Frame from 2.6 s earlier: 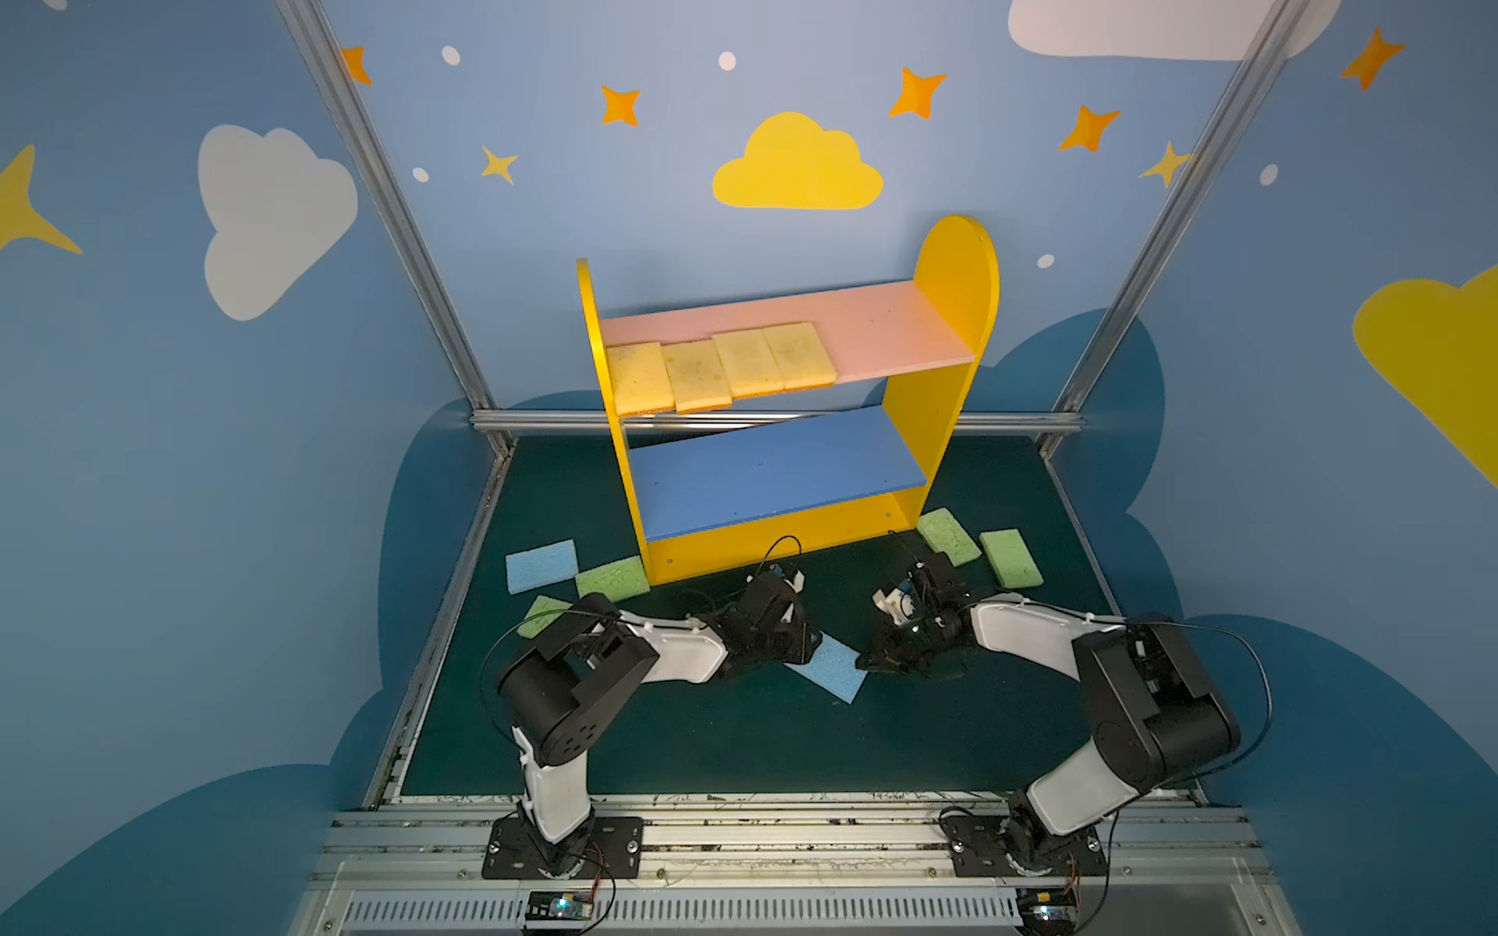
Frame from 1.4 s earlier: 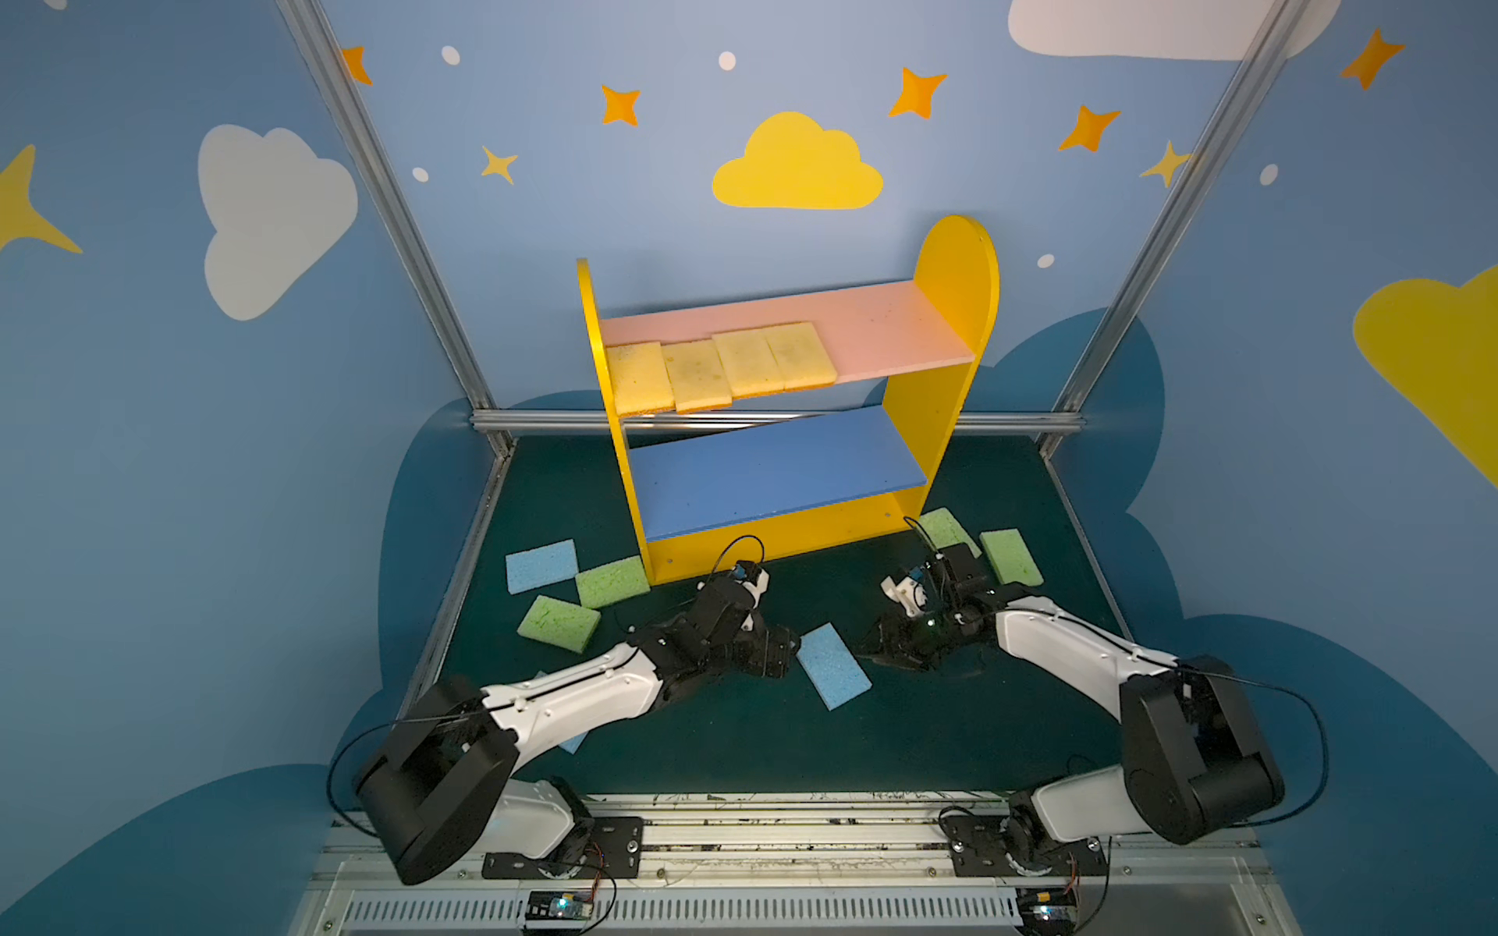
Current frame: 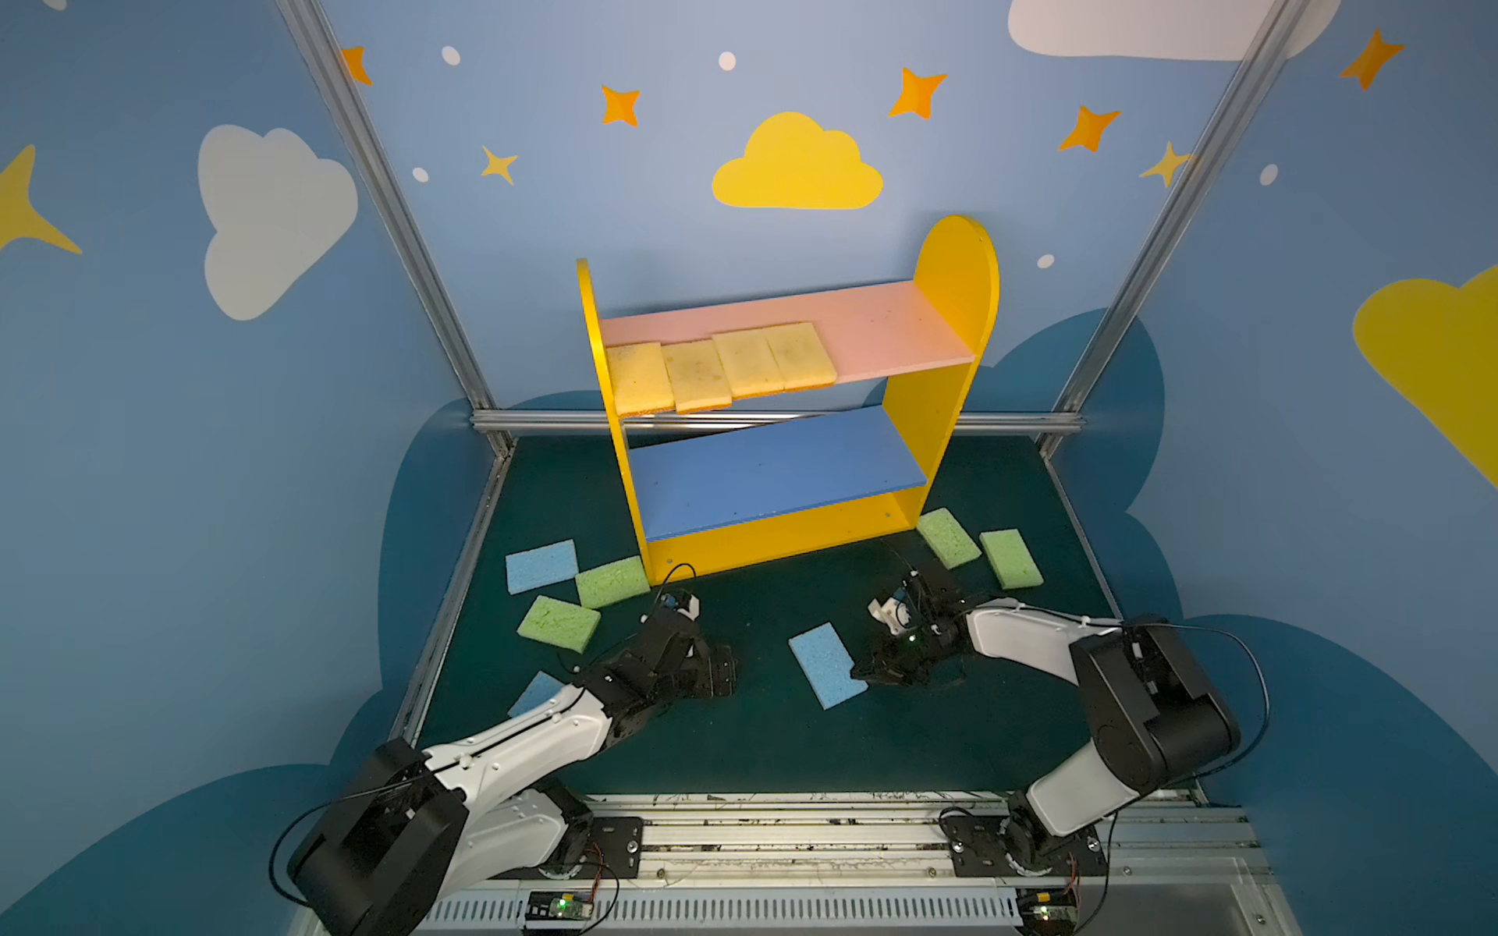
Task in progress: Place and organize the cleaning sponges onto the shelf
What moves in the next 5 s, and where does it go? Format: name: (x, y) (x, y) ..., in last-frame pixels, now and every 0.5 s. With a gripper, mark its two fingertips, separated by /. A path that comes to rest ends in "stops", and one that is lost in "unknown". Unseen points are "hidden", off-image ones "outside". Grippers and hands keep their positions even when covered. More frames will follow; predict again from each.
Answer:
blue sponge: (826, 665) (809, 627) (770, 553) (733, 510) (703, 500) (674, 489) (662, 487) stops
robot's left gripper: (689, 662)/(739, 661) (674, 662)/(725, 659) (659, 672)/(710, 667) (657, 676)/(709, 670) (658, 678)/(709, 672) (658, 676)/(709, 669) (657, 677)/(707, 670) (653, 674)/(703, 665) (617, 640)/(649, 624) (563, 641)/(595, 610) (545, 610)/(582, 572)
robot's right gripper: (853, 676)/(860, 679) (835, 649)/(835, 649) (794, 561)/(794, 561) (750, 517)/(750, 517) (707, 507)/(707, 507) (682, 508)/(682, 508) (684, 502)/(684, 502) (678, 501)/(689, 507) (697, 511)/(714, 519) (750, 553)/(764, 561) (764, 590)/(778, 597)

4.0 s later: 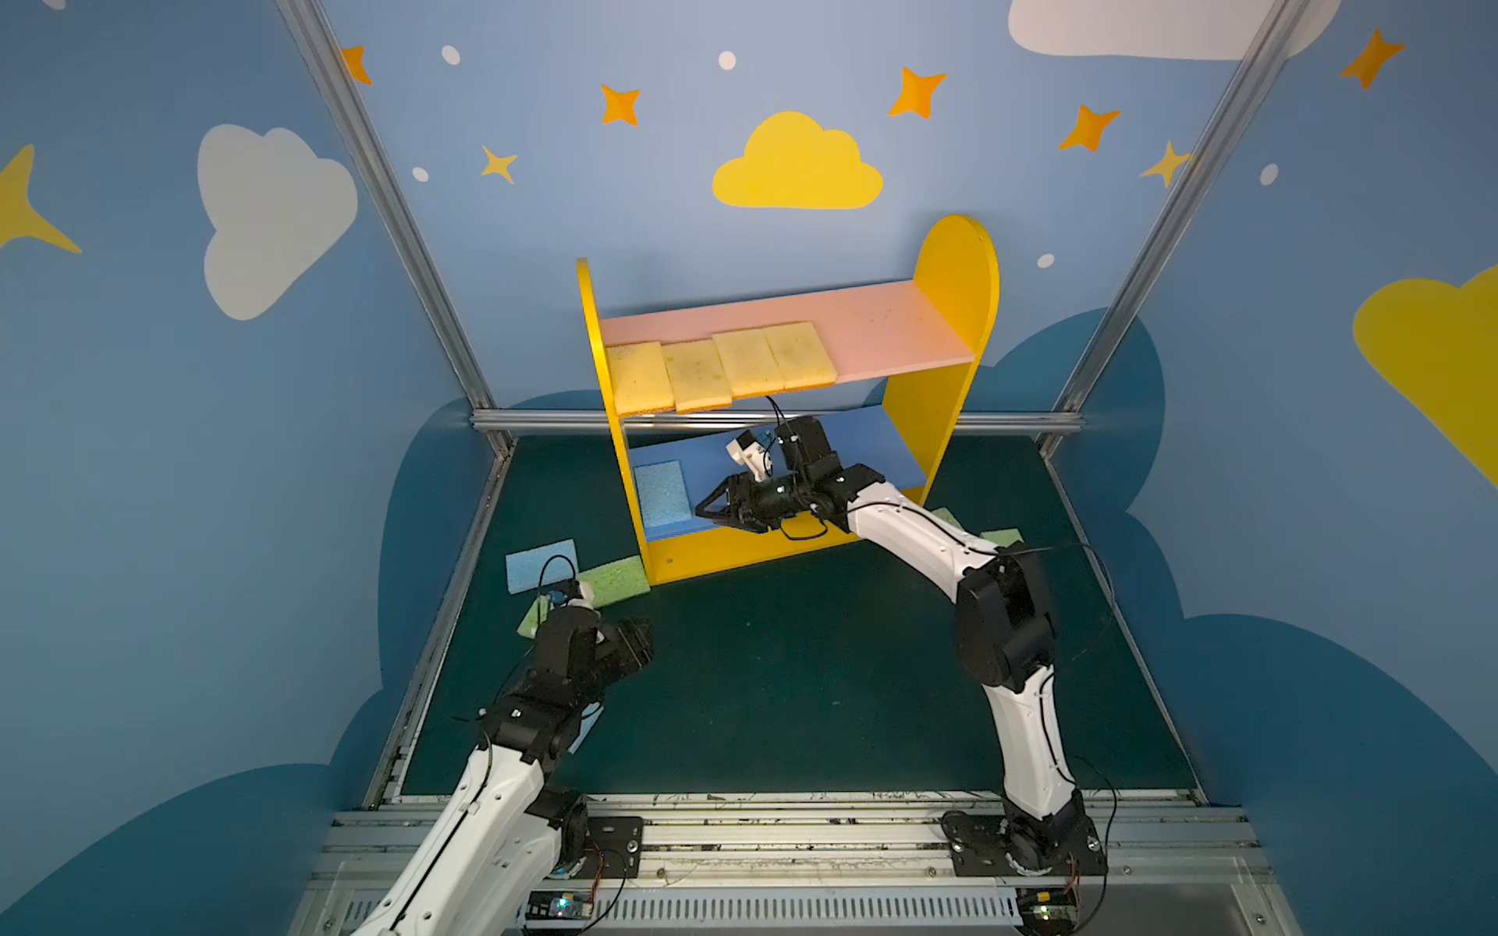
blue sponge: (541, 566) (541, 566) (541, 566) (541, 566) (541, 566) (541, 566) (544, 561) (563, 560) (633, 601) (751, 643) (810, 636)
robot's left gripper: (617, 640)/(650, 624) (563, 641)/(595, 610) (546, 610)/(582, 572) (507, 574)/(543, 535) (507, 591)/(548, 555) (509, 587)/(542, 561) (520, 577)/(526, 573) (521, 562)/(522, 562) (609, 602)/(610, 602) (728, 644)/(729, 643) (776, 628)/(788, 626)
robot's right gripper: (697, 511)/(714, 519) (750, 553)/(764, 561) (764, 590)/(778, 597) (768, 589)/(782, 595) (767, 589)/(781, 595) (767, 589)/(782, 595) (768, 589)/(782, 594) (770, 591)/(784, 596) (773, 592)/(786, 598) (822, 603)/(835, 612) (840, 633)/(857, 642)

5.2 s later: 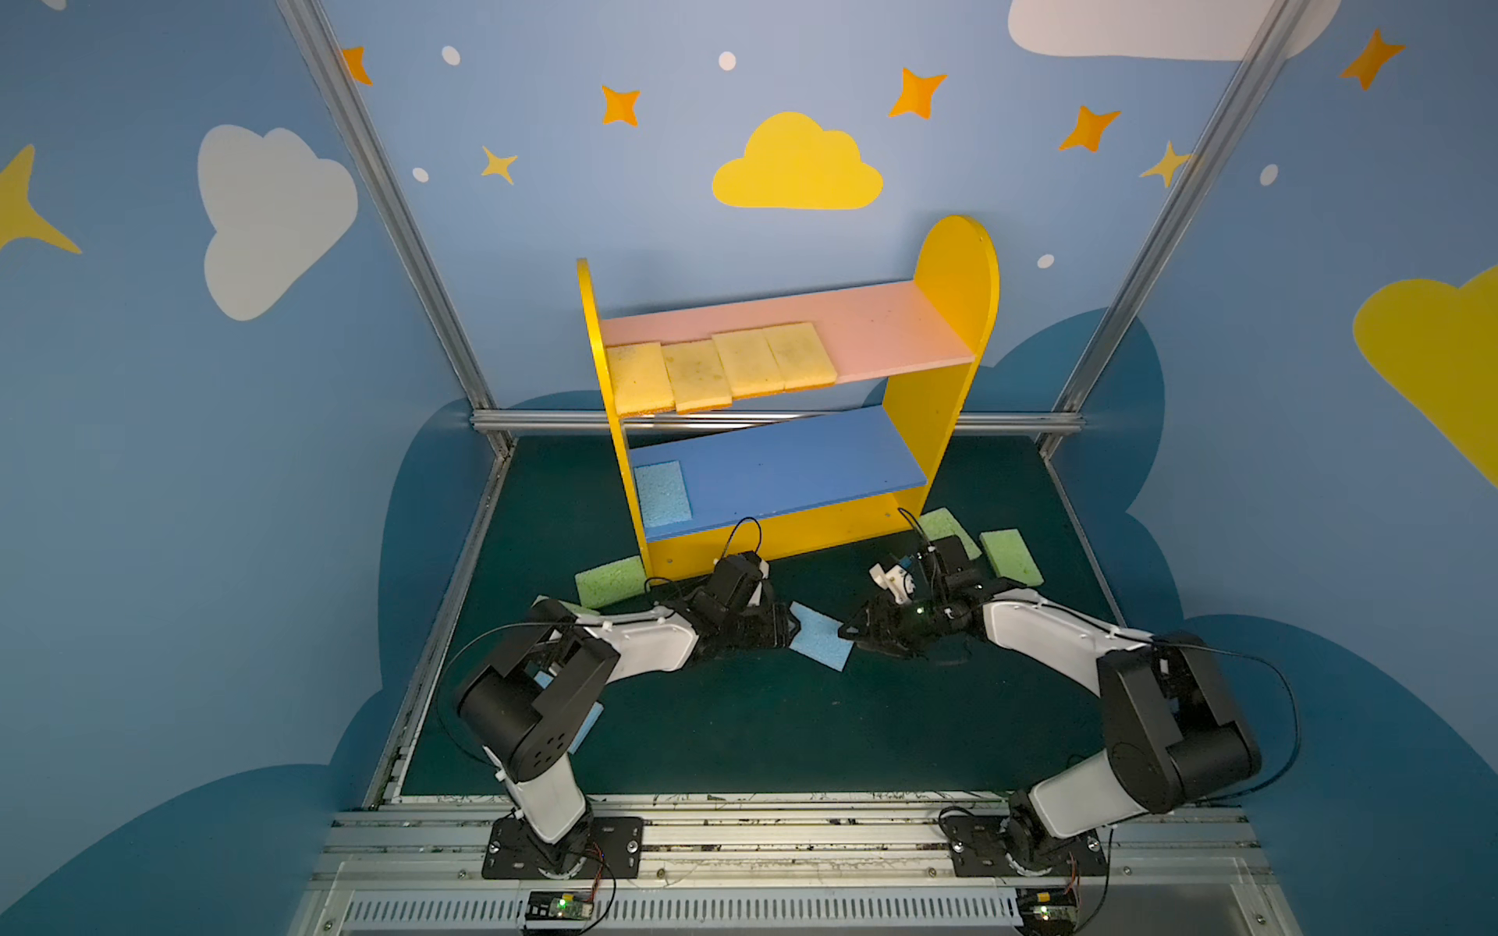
blue sponge: (819, 636) (819, 634) (817, 636) (801, 644) (798, 646) (796, 640) (789, 604) (774, 551) (749, 495) (718, 477) (710, 479)
robot's left gripper: (769, 629)/(799, 626) (773, 658)/(814, 662) (749, 669)/(799, 672) (733, 665)/(786, 667) (716, 668)/(768, 668) (699, 666)/(750, 662) (677, 679)/(730, 675) (664, 679)/(717, 673) stops
robot's right gripper: (842, 633)/(859, 644) (851, 607)/(867, 621) (843, 613)/(860, 626) (822, 645)/(838, 652) (820, 654)/(835, 659) (824, 659)/(824, 659) (824, 627)/(824, 627) (807, 562)/(807, 562) (774, 508)/(774, 508) (745, 487)/(745, 488) (733, 492)/(733, 492)

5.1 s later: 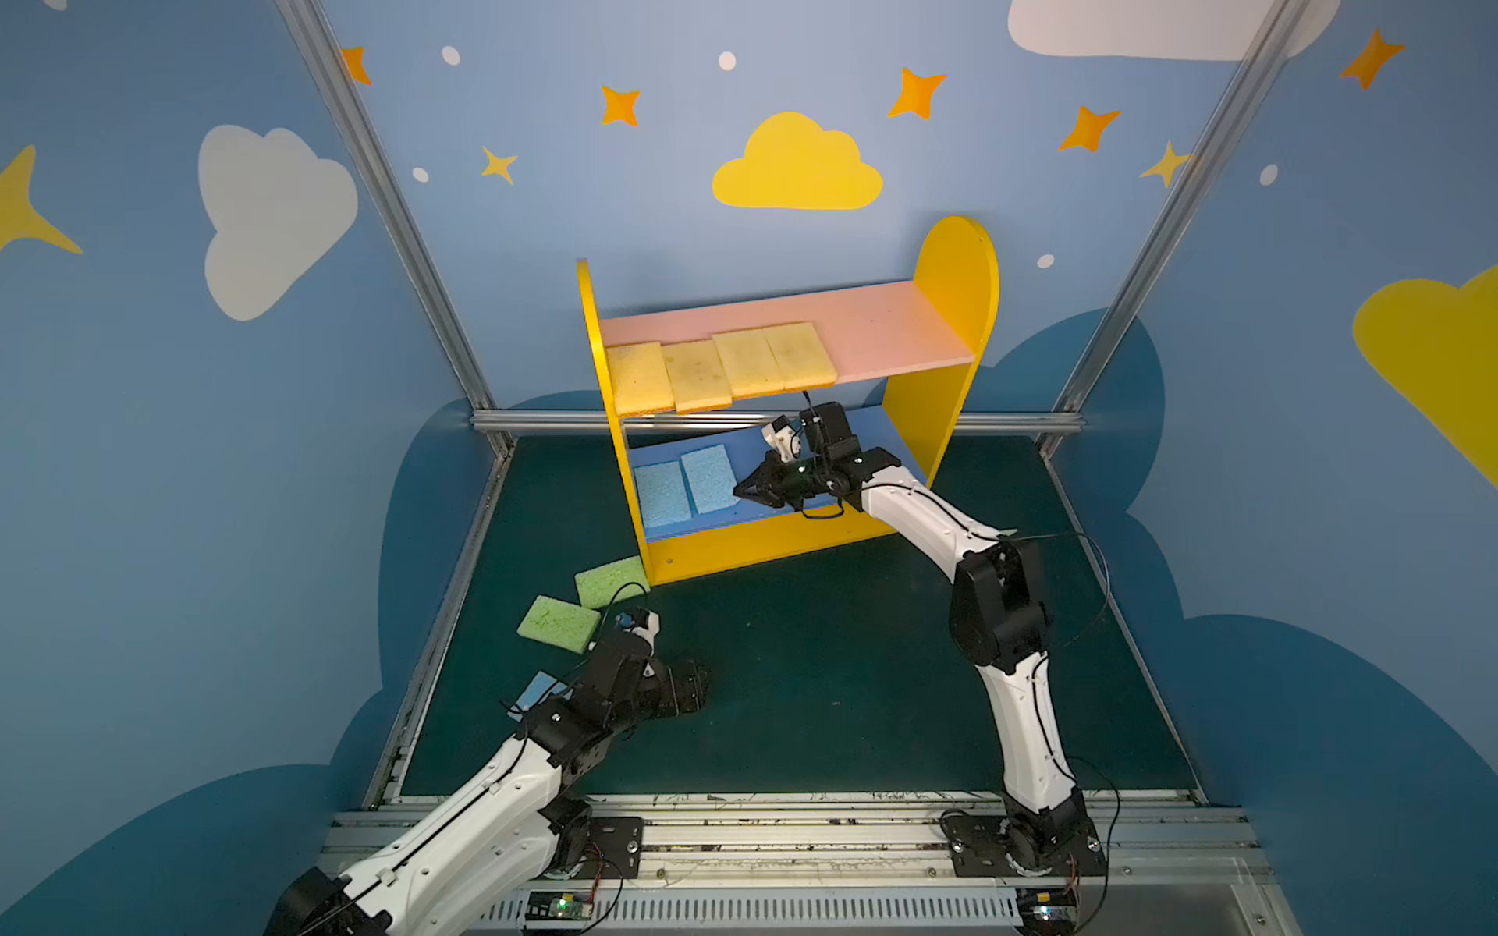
blue sponge: (557, 711) (557, 711) (557, 711) (559, 707) (561, 701) (635, 659) (746, 616) (778, 633) stops
robot's left gripper: (658, 679)/(709, 673) (656, 681)/(708, 675) (645, 686)/(697, 675) (595, 705)/(646, 674) (565, 723)/(616, 684) (600, 690)/(652, 660) (755, 638)/(806, 625) (784, 630)/(837, 625) (700, 684)/(751, 671) (688, 683)/(738, 667) (676, 685)/(725, 668)
robot's right gripper: (735, 491)/(735, 491) (735, 496)/(735, 496) (726, 500)/(730, 502) (737, 499)/(751, 509) (765, 534)/(777, 543) (811, 572)/(822, 581) (877, 579)/(886, 592) (860, 607)/(872, 619) (827, 646)/(843, 653) (813, 643)/(829, 649) (809, 642)/(819, 645)

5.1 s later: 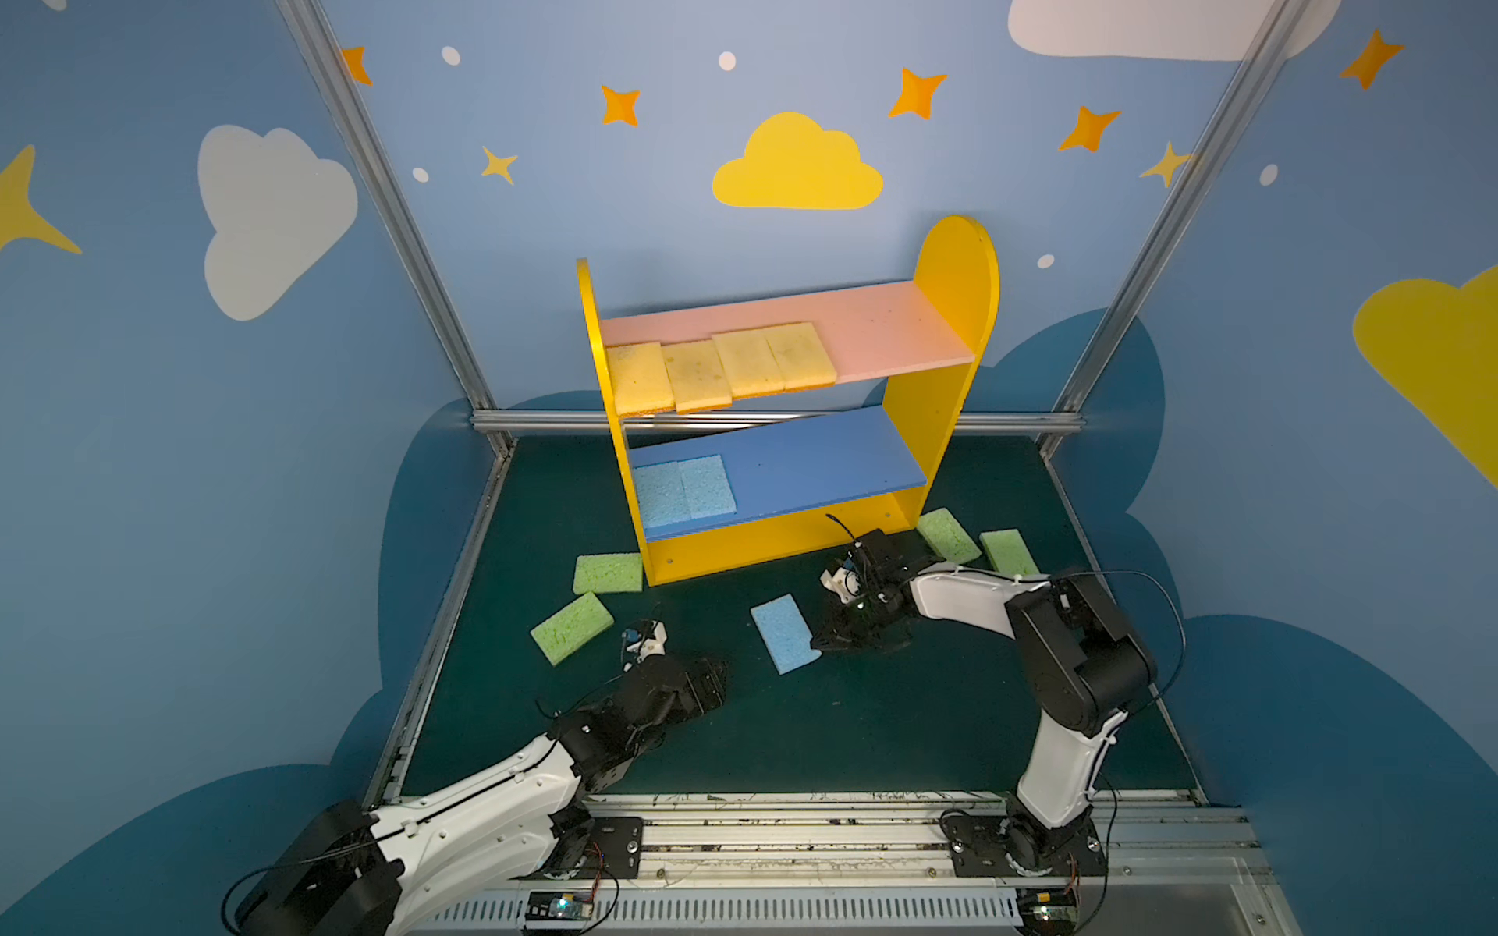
blue sponge: (786, 634) (792, 610) (793, 544) (781, 489) (766, 472) (755, 475) stops
robot's left gripper: (675, 684)/(724, 667) (667, 682)/(715, 663) (662, 686)/(709, 665) (656, 685)/(702, 663) (649, 684)/(694, 661) stops
robot's right gripper: (813, 645)/(815, 646) (815, 616)/(815, 616) (825, 554)/(825, 554) (807, 500)/(807, 500) (790, 477)/(790, 477) (773, 489)/(773, 489) stops

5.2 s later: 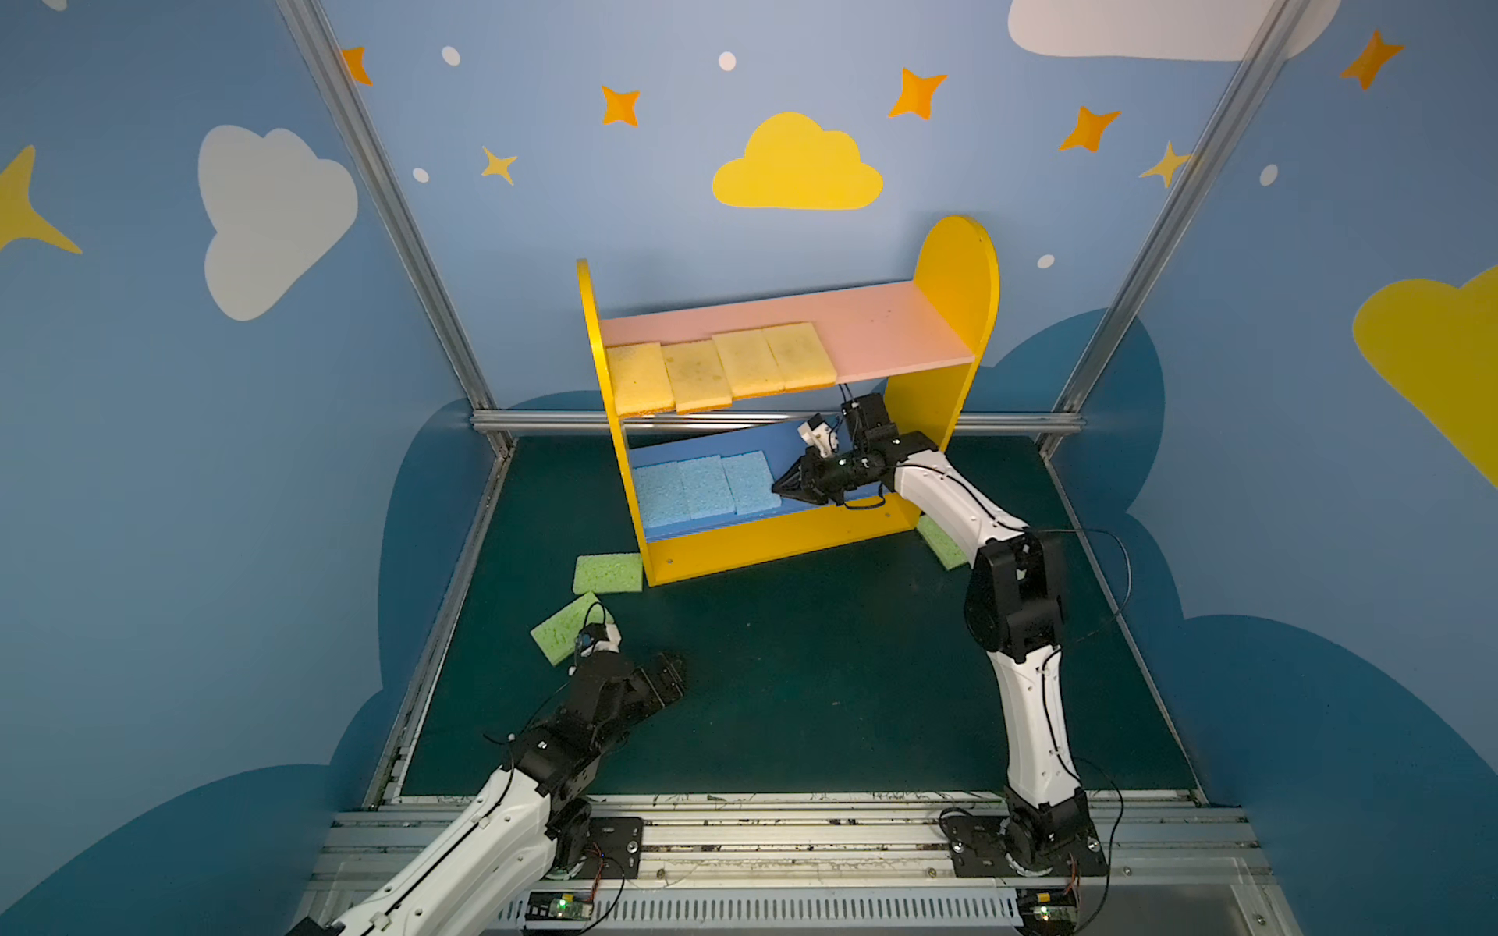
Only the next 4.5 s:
green sponge: (571, 627) (571, 627) (572, 626) (577, 620) (648, 624) (725, 639) (750, 644) (755, 640) stops
robot's left gripper: (638, 685)/(683, 660) (589, 658)/(632, 622) (558, 630)/(600, 589) (572, 622)/(609, 584) (656, 631)/(697, 609) (747, 640)/(792, 627) (740, 632)/(741, 632) (721, 656)/(722, 656) (746, 666)/(748, 666) (735, 663)/(757, 660)
robot's right gripper: (774, 488)/(780, 492) (796, 493)/(807, 501) (822, 578)/(831, 584) (816, 590)/(825, 595) (821, 587)/(829, 592) (835, 587)/(843, 593) (837, 636)/(837, 636) (802, 641)/(802, 641) (782, 621)/(782, 621) (792, 611)/(798, 614)

